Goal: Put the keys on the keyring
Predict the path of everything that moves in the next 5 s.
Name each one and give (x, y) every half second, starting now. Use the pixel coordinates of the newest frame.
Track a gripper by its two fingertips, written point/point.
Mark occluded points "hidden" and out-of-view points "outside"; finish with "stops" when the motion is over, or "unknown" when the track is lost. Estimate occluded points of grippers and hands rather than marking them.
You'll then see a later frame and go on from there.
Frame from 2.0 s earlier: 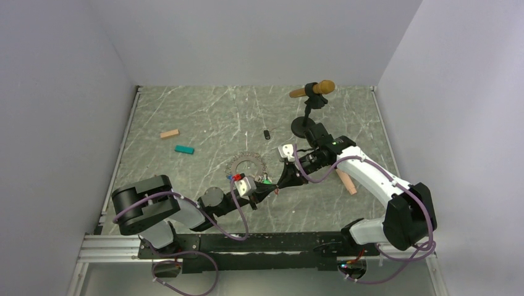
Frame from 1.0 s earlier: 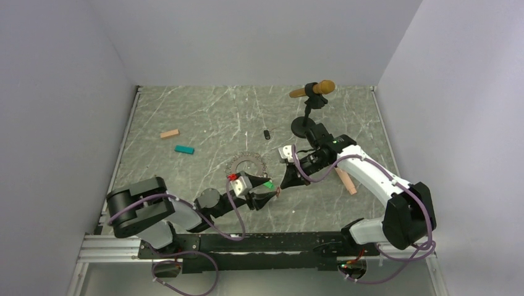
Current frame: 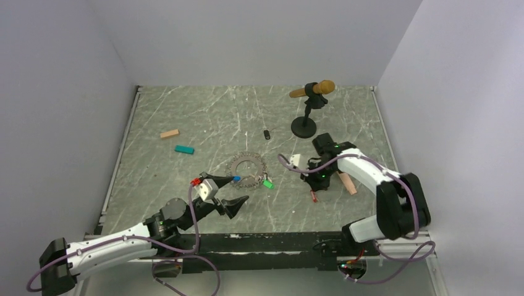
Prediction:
key with red tag: (314, 196) (306, 192) (305, 182) (307, 171) (324, 184) (338, 197) (323, 189) (317, 187) (315, 184) (311, 182) (311, 182)
robot's right gripper: (314, 190)/(314, 190) (303, 184)/(303, 184) (301, 184)/(301, 184) (308, 171)/(308, 171) (328, 178)/(328, 178) (342, 195)/(342, 195) (320, 188)/(320, 188) (314, 189)/(314, 189) (311, 186)/(311, 186) (306, 181)/(306, 181) (306, 180)/(306, 179)

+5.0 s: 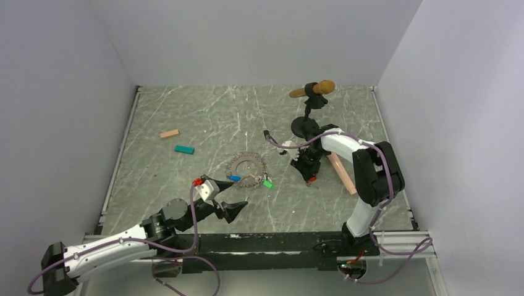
robot's left gripper: (234, 183)/(247, 201) (234, 183)/(248, 201) (222, 174)/(241, 182) (220, 169)/(239, 170) (219, 161)/(228, 163) (222, 166)/(228, 166) (224, 168)/(229, 168) (223, 166)/(228, 166) stops
robot's right gripper: (306, 180)/(306, 179) (306, 170)/(308, 166) (292, 162)/(295, 147) (292, 165)/(294, 150) stops

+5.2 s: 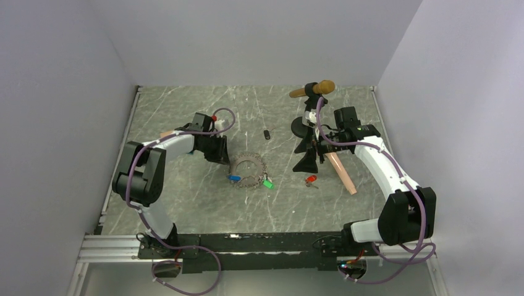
robot's left gripper: (226, 163)/(230, 164) (227, 165)/(229, 165) (227, 163)/(227, 163) (224, 160)/(230, 162) (223, 160)/(230, 161) (232, 156)/(237, 155) stops

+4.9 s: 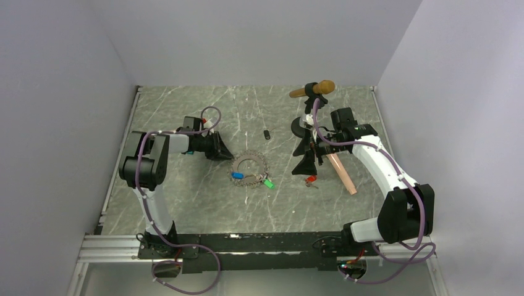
large metal keyring with tags: (249, 168) (248, 166) (251, 150) (254, 142) (250, 168) (256, 179) (264, 177) (263, 184) (259, 186) (262, 185) (264, 186)
robot's left gripper: (231, 158)/(233, 157) (234, 157)/(234, 157) (243, 127)/(243, 127) (241, 142)/(241, 142) (249, 161)/(249, 161) (255, 166)/(255, 166) (258, 168)/(258, 168) (261, 173)/(261, 173) (262, 172)/(262, 172) (264, 170)/(264, 170) (264, 166)/(264, 166)
robot's right gripper: (292, 172)/(293, 155) (292, 172)/(293, 155) (293, 173)/(293, 156) (294, 164)/(292, 139) (285, 167)/(278, 146) (276, 166)/(273, 158) (273, 170)/(270, 163) (272, 172)/(269, 165) (272, 179)/(267, 171) (269, 177)/(266, 171) (266, 173)/(264, 169)

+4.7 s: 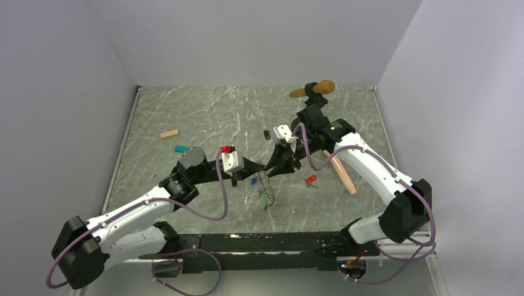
robot's left gripper: (264, 167)/(264, 167) (264, 168)/(264, 168) (258, 158)/(263, 170) (248, 169)/(253, 179) (259, 172)/(262, 181) (263, 177)/(264, 179) (261, 175)/(263, 181) (261, 176)/(262, 180) (261, 179)/(261, 179) stops

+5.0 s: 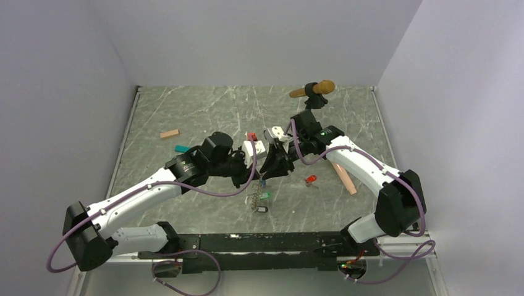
large metal keyring with tags: (258, 191) (260, 192) (261, 192) (262, 193) (265, 196) (267, 185) (265, 185) (265, 185) (266, 187) (263, 188) (260, 191)
robot's left gripper: (259, 177)/(259, 177) (259, 175)/(259, 175) (250, 171)/(256, 182) (244, 176)/(251, 187) (257, 179)/(260, 188) (252, 179)/(255, 189) (251, 169)/(254, 177) (257, 172)/(259, 178) (262, 176)/(263, 180) stops
robot's right gripper: (262, 178)/(259, 173) (259, 175)/(259, 173) (260, 177)/(260, 177) (263, 183)/(263, 183) (263, 184)/(263, 184) (268, 172)/(268, 172) (266, 174)/(266, 174) (266, 174)/(266, 174) (264, 174)/(264, 174) (264, 174)/(264, 174) (266, 185)/(262, 178)

